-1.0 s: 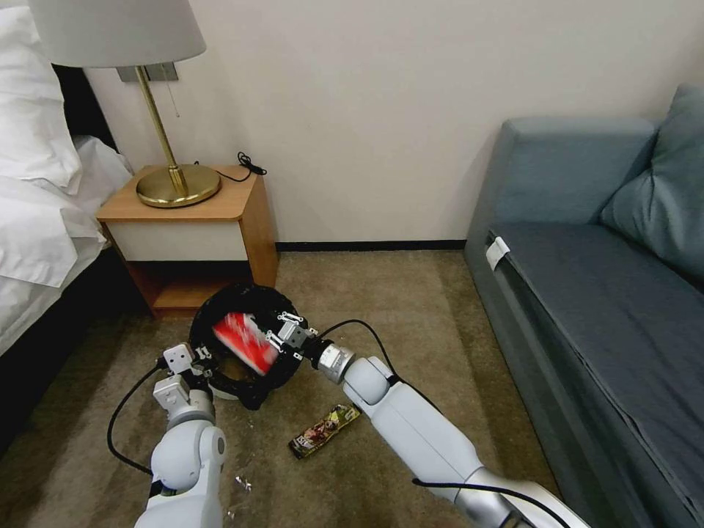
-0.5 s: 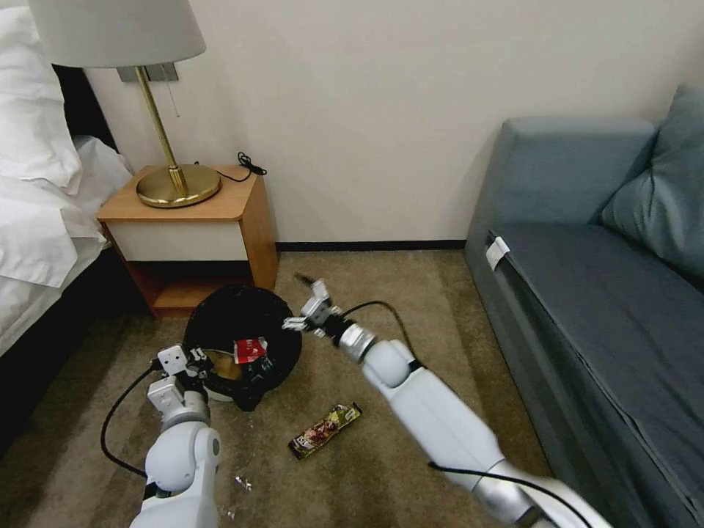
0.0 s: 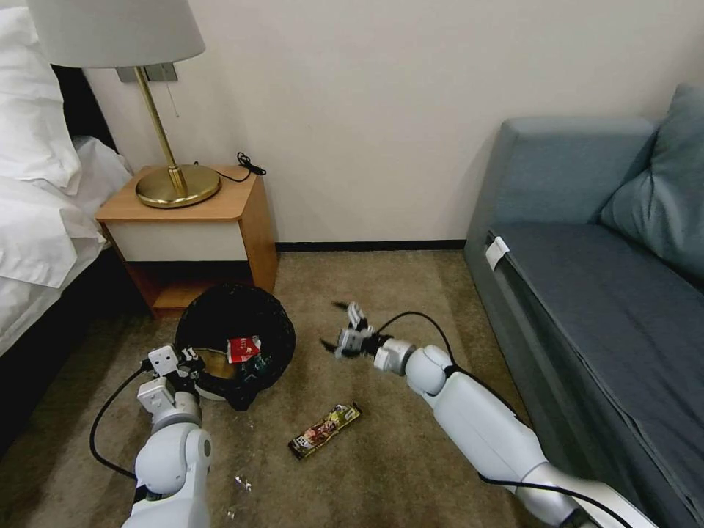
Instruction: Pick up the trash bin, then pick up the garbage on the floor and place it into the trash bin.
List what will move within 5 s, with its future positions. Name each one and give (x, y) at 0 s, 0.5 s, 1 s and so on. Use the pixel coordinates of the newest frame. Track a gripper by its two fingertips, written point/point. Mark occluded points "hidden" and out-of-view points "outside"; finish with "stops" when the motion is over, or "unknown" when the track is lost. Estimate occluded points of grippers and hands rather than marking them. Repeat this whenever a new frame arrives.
long yellow and black snack wrapper: (324, 430) (324, 430) (324, 430) (324, 430) (324, 430) (323, 426) (324, 400) (333, 355) (324, 283) (261, 276) (239, 294)
robot's right gripper: (334, 303)/(322, 340) (321, 384)/(337, 422) (338, 407)/(356, 442) (341, 397)/(356, 430) (340, 394)/(349, 427) (339, 406)/(343, 422) (341, 413)/(341, 413) (352, 376)/(352, 376) (343, 297)/(343, 297) (279, 299)/(279, 299) (257, 316)/(257, 316)

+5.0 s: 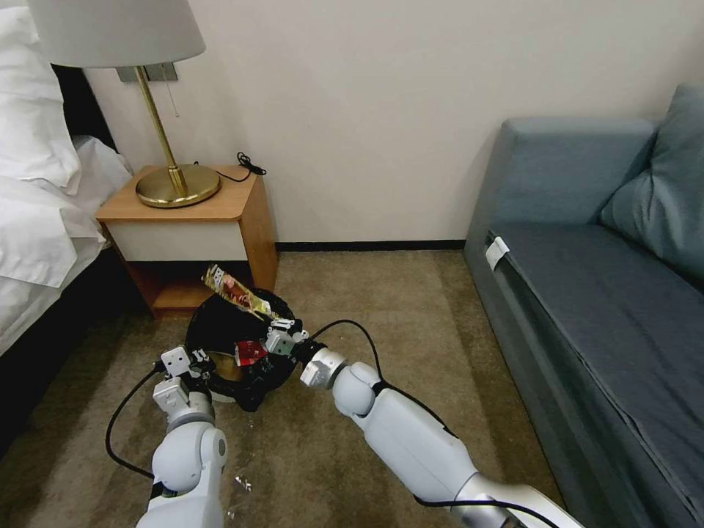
white trash bin with black liner: (243, 346) (244, 346) (243, 346) (241, 346) (244, 343) (248, 340) (245, 342) (231, 347) (222, 350) stops
red snack packet: (251, 352) (251, 352) (250, 352) (249, 351) (253, 349) (259, 347) (260, 350) (251, 356) (233, 358) hidden hidden
long yellow and black snack wrapper: (239, 294) (241, 310) (242, 325) (244, 340) (248, 341) (253, 339) (251, 344) (236, 352) (232, 349) stops
robot's left gripper: (191, 343)/(193, 342) (191, 342)/(193, 341) (191, 341)/(193, 340) (189, 343)/(191, 342) (189, 338)/(191, 338) (194, 335)/(196, 334) (198, 345)/(199, 344) (179, 358)/(180, 356) (176, 365)/(183, 357) (148, 363)/(176, 339) (181, 315)/(224, 309)
robot's right gripper: (257, 316)/(257, 316) (259, 320)/(254, 331) (269, 306)/(253, 337) (334, 256)/(301, 284) (431, 276)/(389, 285) (449, 287)/(407, 294) (451, 290)/(409, 298) (443, 293)/(402, 302) (432, 292)/(391, 303) (427, 299)/(386, 310) (435, 306)/(393, 309)

